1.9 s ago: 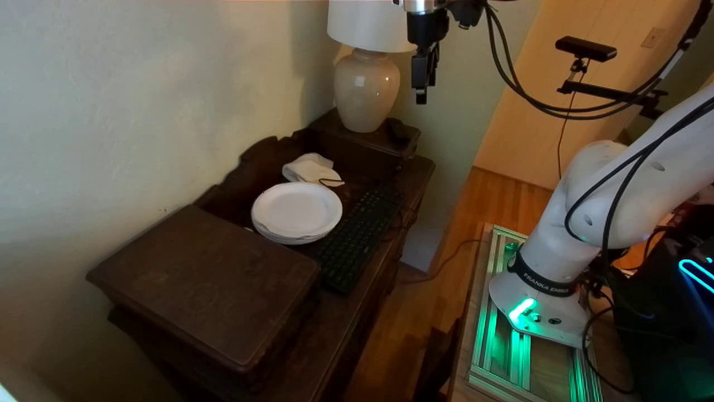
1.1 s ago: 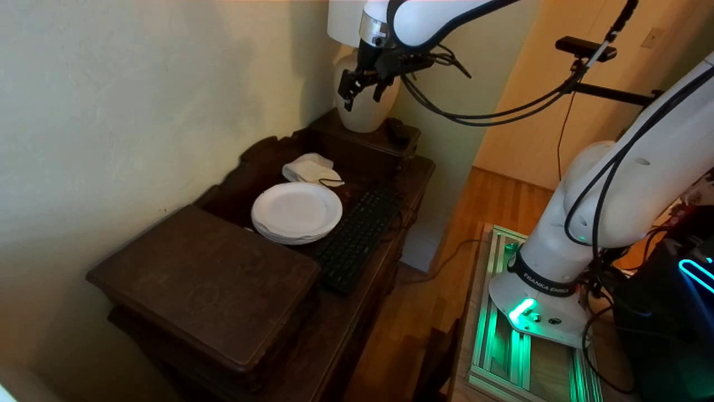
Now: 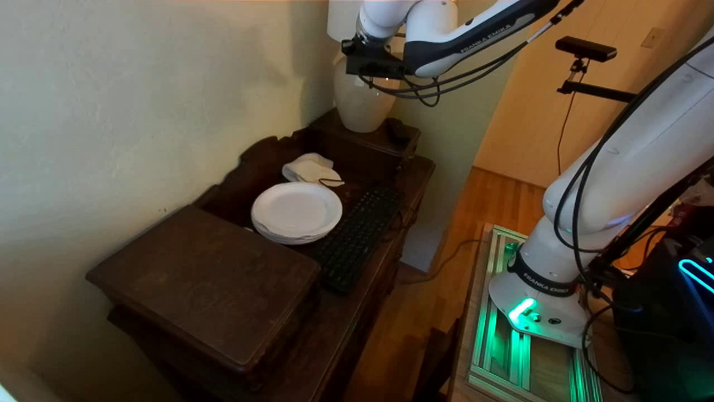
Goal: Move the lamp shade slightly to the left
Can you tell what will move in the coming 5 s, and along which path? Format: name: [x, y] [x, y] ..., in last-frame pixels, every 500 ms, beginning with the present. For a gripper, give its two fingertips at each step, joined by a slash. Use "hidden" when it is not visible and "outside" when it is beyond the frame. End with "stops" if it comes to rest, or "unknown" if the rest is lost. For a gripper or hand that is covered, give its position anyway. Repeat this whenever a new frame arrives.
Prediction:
gripper: [360, 62]/[359, 62] [365, 65]/[364, 65] [364, 64]/[364, 64] [362, 56]/[361, 56] [357, 50]/[356, 50] [356, 48]/[356, 48] [355, 46]/[354, 46] [354, 45]/[354, 45] [356, 49]/[355, 48] [362, 56]/[362, 56] [375, 66]/[374, 66]

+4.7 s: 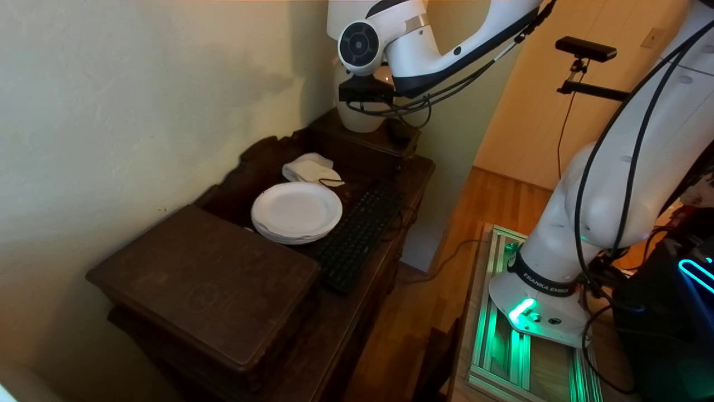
gripper: [367, 61]/[366, 61] [376, 63]/[376, 63] [376, 53]/[376, 53] [376, 52]/[376, 52] [380, 59]/[379, 59] [382, 54]/[382, 54] [381, 53]/[381, 53] [379, 50]/[378, 50] stops

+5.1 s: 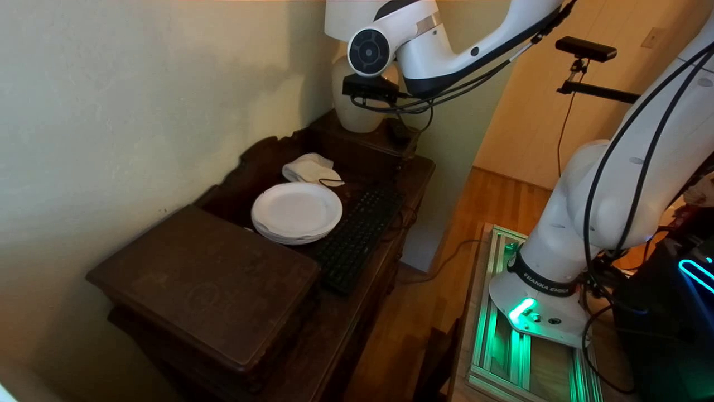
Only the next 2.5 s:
gripper: [375, 49]/[374, 49] [376, 51]/[376, 51] [376, 53]/[376, 53] [377, 57]/[377, 57] [365, 67]/[364, 67] [372, 54]/[353, 54]

